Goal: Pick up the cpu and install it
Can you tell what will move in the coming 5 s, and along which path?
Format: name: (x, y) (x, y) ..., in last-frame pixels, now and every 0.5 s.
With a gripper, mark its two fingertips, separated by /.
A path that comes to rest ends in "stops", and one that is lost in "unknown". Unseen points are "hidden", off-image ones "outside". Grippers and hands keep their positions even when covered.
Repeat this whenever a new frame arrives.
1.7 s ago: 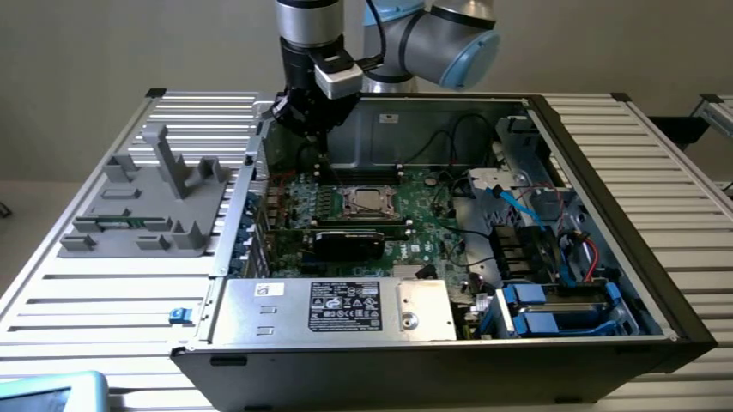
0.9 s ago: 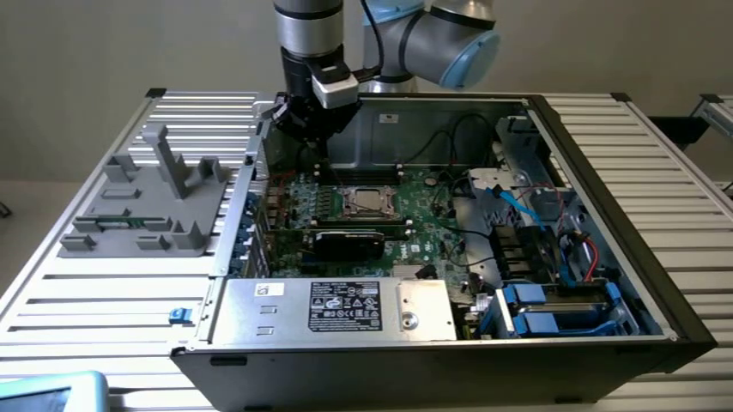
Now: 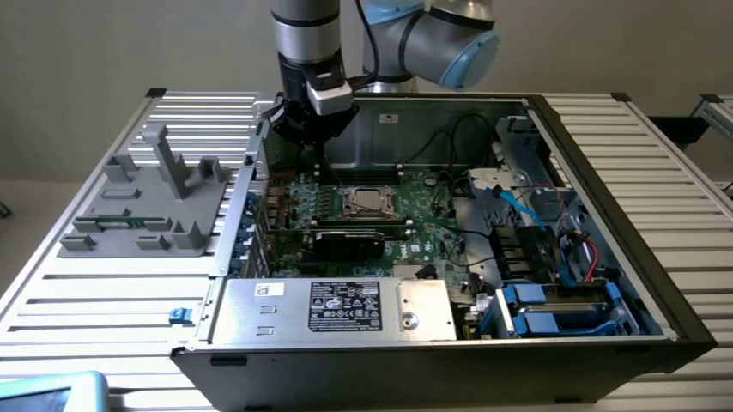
metal CPU socket lever: (336, 174) (336, 174) (336, 174) (336, 174) (336, 174) (339, 172) (348, 173) (359, 174) stops
gripper: (318, 159)/(319, 159) (319, 159)/(319, 159) (319, 159)/(320, 159) (319, 160)/(320, 160) (320, 161)/(321, 161) (326, 160)/(327, 160) (338, 158)/(339, 158) (346, 157)/(346, 157) stops

